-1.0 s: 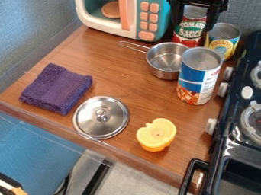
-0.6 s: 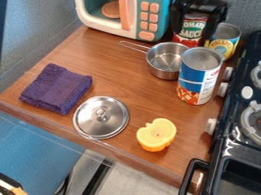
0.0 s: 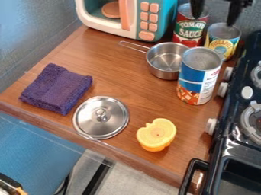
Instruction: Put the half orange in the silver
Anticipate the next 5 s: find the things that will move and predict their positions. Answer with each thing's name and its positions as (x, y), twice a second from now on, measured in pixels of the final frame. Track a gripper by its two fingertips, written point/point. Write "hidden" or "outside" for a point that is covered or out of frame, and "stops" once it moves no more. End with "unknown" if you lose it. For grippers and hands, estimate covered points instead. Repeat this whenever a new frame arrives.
toy half orange: (156, 135) (156, 135) (156, 135) (155, 134) (153, 129) (157, 122) (162, 88) (169, 50) (171, 47) (172, 53) (172, 57)
black robot gripper: (196, 18)/(230, 26) (184, 48)/(219, 61) (156, 90)/(188, 111) (145, 117)/(176, 139) (144, 128)/(173, 149) (149, 120)/(171, 134) (154, 87)/(178, 99) (160, 53)/(183, 60) (161, 49)/(186, 54) (160, 52)/(189, 57) (160, 54)/(190, 59)

